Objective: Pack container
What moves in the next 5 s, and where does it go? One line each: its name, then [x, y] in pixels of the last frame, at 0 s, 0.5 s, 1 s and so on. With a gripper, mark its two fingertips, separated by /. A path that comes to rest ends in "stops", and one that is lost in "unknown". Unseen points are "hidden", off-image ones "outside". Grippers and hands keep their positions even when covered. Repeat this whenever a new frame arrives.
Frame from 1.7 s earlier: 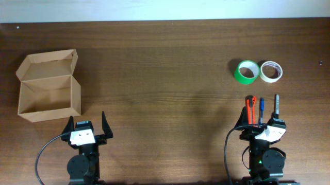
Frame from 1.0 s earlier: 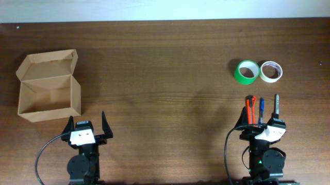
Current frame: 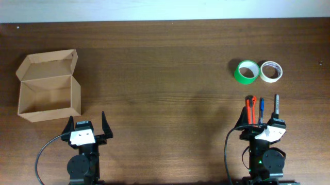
open cardboard box: [49, 86] [49, 86] [49, 86] [49, 86] [49, 86] [49, 86] [49, 86] [49, 87] [51, 81] [81, 48] [142, 37]
robot's left gripper: [73, 117]/[102, 113] [68, 118]/[97, 112] [59, 105]/[92, 101] [52, 37]/[87, 40] [39, 30]/[73, 32] [56, 54]/[86, 56] [53, 87]/[79, 81] [64, 99]/[84, 94] [78, 96]/[78, 96] [111, 41]/[111, 41] [185, 56]/[185, 56]
robot's right gripper: [245, 108]/[272, 113] [245, 108]/[272, 113] [251, 103]/[277, 110] [269, 57]/[303, 64] [327, 38]/outside [328, 49]/outside [326, 52]/outside [325, 53]/outside [325, 53]/outside [323, 54]/outside [319, 61]/outside

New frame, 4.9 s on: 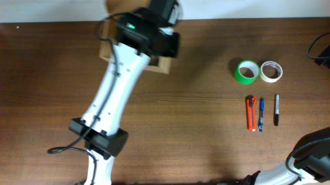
open cardboard box: [138, 34] [157, 51] [173, 66] [179, 69] stops
green tape roll: [247, 72] [247, 72] [247, 72] [247, 72] [247, 72] [247, 72] [247, 72] [247, 72] [247, 73] [243, 53] [221, 36]
robot's left gripper: [173, 50]/[173, 50] [200, 72]/[200, 72] [199, 76]/[199, 76] [190, 78]/[211, 78] [187, 56]/[213, 57] [112, 25]/[145, 23] [23, 51]/[54, 39] [34, 89]/[62, 77] stops
robot's right gripper: [320, 59]/outside [316, 63]/outside [314, 62]/outside [314, 61]/outside [314, 61]/outside [308, 53]/[328, 70] [257, 44]/[279, 55] [254, 69]/[270, 78] [252, 78]/[263, 85] [255, 81]/[256, 81] [232, 32]/[232, 32]

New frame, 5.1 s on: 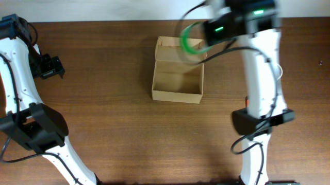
green tape roll: [195, 39] [171, 65] [167, 72] [167, 75] [166, 79] [170, 81] stops
white masking tape roll: [271, 71] [271, 71] [271, 71] [271, 71] [271, 71] [271, 71] [271, 71] [271, 71] [270, 70] [262, 55] [254, 39]
robot's right gripper: [204, 36]/[204, 36] [173, 58]/[173, 58] [177, 74]/[177, 74] [177, 77]/[177, 77] [173, 71]/[173, 71] [171, 73]/[176, 69] [194, 28]/[205, 22] [302, 58]/[314, 63] [278, 72]/[285, 78] [273, 79]/[277, 83] [269, 78]/[269, 79]

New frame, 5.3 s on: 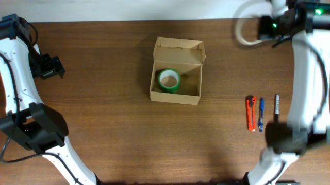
white masking tape roll: [250, 31] [172, 71] [170, 71] [166, 68] [168, 72] [168, 77] stops
robot's right gripper: [258, 27]/[258, 27] [179, 63]/[179, 63] [177, 64]/[177, 64] [174, 61]/[174, 61] [175, 65]/[175, 65] [176, 71]/[176, 71] [174, 73]/[178, 70] [179, 46]/[186, 41] [275, 64]/[299, 66] [250, 98]/[265, 100] [242, 107]/[256, 108]

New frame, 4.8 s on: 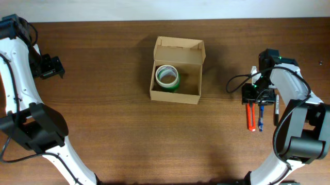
orange utility knife: [251, 113] [250, 113] [248, 112] [247, 101] [226, 55] [205, 55] [186, 69] [178, 79] [175, 85] [173, 90] [171, 94]
robot's right gripper: [243, 104]/[258, 105] [240, 114]/[254, 115] [245, 114]/[248, 114] [244, 108]/[246, 108] [231, 48]/[233, 47] [185, 62]/[186, 60] [181, 75]/[182, 74] [176, 82]/[177, 81] [175, 89]/[175, 88] [171, 95]/[172, 91] [171, 93]/[174, 83]

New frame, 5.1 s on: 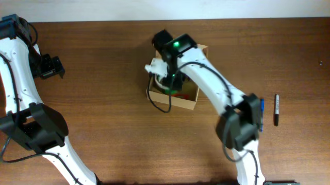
blue pen: [261, 114] [261, 114] [261, 114] [261, 114] [261, 114] [262, 114] [262, 114] [234, 75] [204, 55] [180, 77] [171, 88]
robot's right gripper: [173, 87]/[177, 75] [261, 50]/[283, 43] [253, 91]/[268, 91] [262, 104]/[277, 107] [260, 108]/[273, 111] [257, 115]/[267, 117] [263, 116]/[263, 116] [244, 77]/[244, 77] [178, 62]/[178, 62] [170, 85]/[170, 85] [172, 90]/[172, 90]

